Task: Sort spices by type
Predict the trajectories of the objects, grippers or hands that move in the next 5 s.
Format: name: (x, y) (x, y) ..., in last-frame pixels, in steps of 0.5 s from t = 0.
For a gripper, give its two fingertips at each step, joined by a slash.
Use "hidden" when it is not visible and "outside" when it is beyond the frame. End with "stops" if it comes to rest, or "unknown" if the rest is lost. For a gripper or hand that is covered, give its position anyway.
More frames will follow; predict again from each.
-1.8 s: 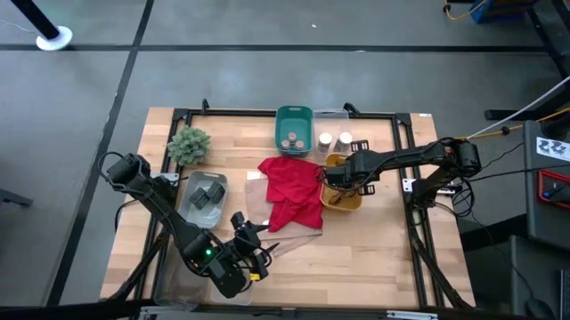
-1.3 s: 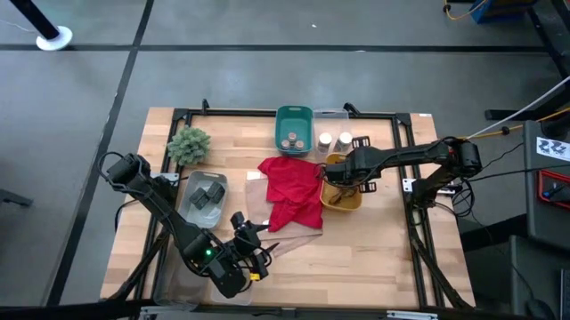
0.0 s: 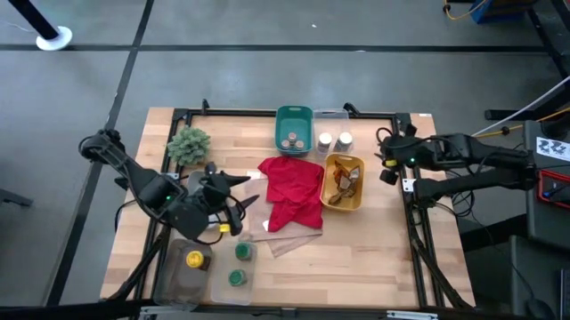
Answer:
robot's left gripper: (251, 178)/(259, 194) (259, 184)/(268, 194) (232, 216)/(245, 216) (238, 225)/(252, 225) (238, 231)/(253, 231) (239, 232)/(253, 232) (239, 232)/(253, 233) (239, 232)/(254, 233) (238, 235)/(252, 237) (238, 236)/(251, 238) (243, 235)/(252, 237)
robot's right gripper: (375, 153)/(379, 145) (369, 167)/(371, 158) stops

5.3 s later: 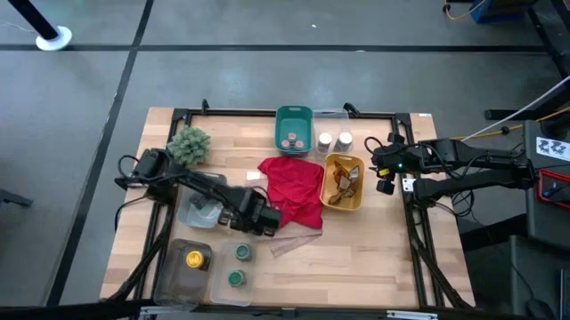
robot's left gripper: (245, 228)/(254, 231) (267, 198)/(276, 199) (288, 136)/(295, 136) (293, 108)/(300, 108) (288, 115)/(295, 118) (286, 117)/(293, 121) (287, 120)/(294, 124) (287, 121)/(294, 126) (286, 121)/(293, 126) (284, 119)/(293, 124) (289, 106)/(298, 113)

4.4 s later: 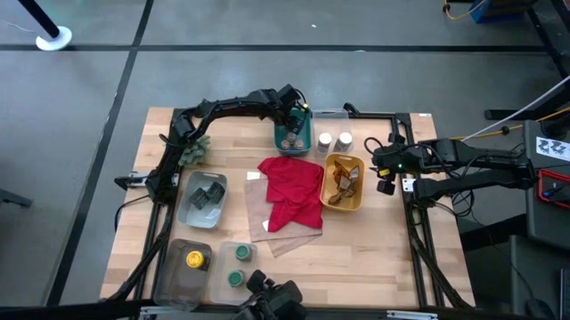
robot's left gripper: (284, 119)/(293, 125) (288, 111)/(297, 116) (291, 103)/(298, 114) (269, 143)/(273, 157) (246, 164)/(248, 176) (235, 168)/(236, 180) (227, 164)/(228, 178) stops
robot's right gripper: (370, 168)/(372, 160) (371, 168)/(373, 159) (378, 157)/(381, 149) (367, 161)/(370, 154) (370, 158)/(374, 151) (368, 161)/(371, 155) (369, 164)/(372, 158) (368, 170)/(369, 163) (367, 175)/(368, 167) (367, 174)/(368, 167) (358, 178)/(359, 171)

